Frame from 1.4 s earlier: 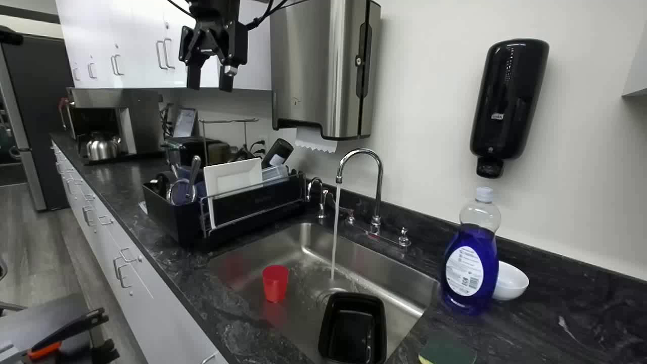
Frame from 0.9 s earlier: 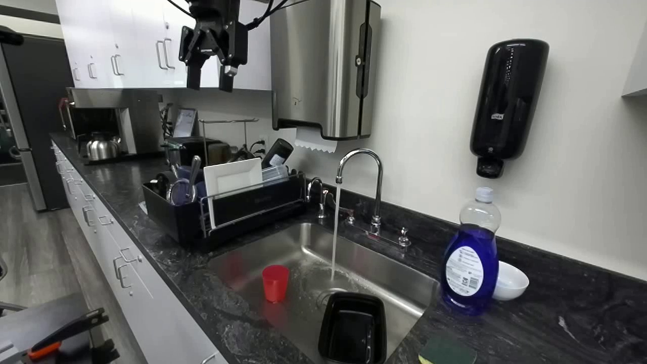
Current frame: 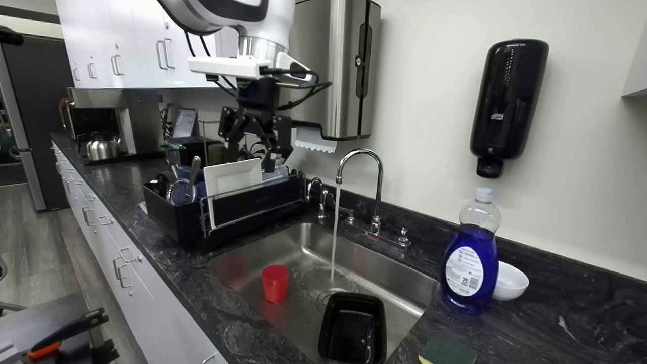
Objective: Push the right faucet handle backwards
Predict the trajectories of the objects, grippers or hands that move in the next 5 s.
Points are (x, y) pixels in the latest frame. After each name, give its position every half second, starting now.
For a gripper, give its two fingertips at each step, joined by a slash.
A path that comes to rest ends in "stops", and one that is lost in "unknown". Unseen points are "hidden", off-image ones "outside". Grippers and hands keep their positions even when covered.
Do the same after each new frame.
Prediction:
gripper: (271, 171)/(235, 163) (316, 210)/(279, 198) (346, 198)/(310, 189) (346, 197)/(310, 188) (356, 229)/(321, 218) (375, 229)/(341, 222) (382, 228)/(349, 221) (387, 228)/(354, 223) (394, 233)/(362, 229) (400, 232)/(368, 229) (403, 230)/(372, 229)

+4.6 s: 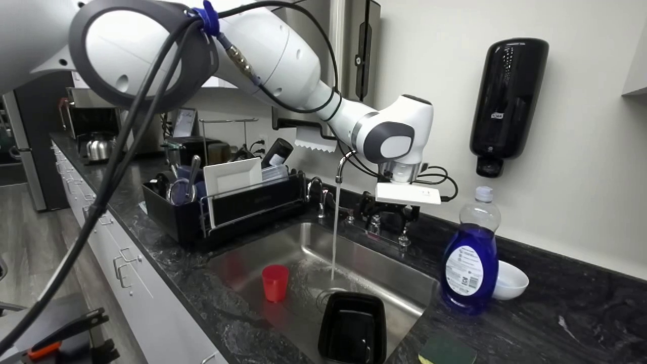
gripper: (400, 231)/(369, 228) (404, 231)/(373, 229) (410, 231)/(379, 231) (413, 231)/(382, 231) (413, 228)/(382, 228) (403, 216)/(371, 216) (384, 208)/(349, 205) (352, 212)/(314, 206) (344, 212)/(306, 206) stops

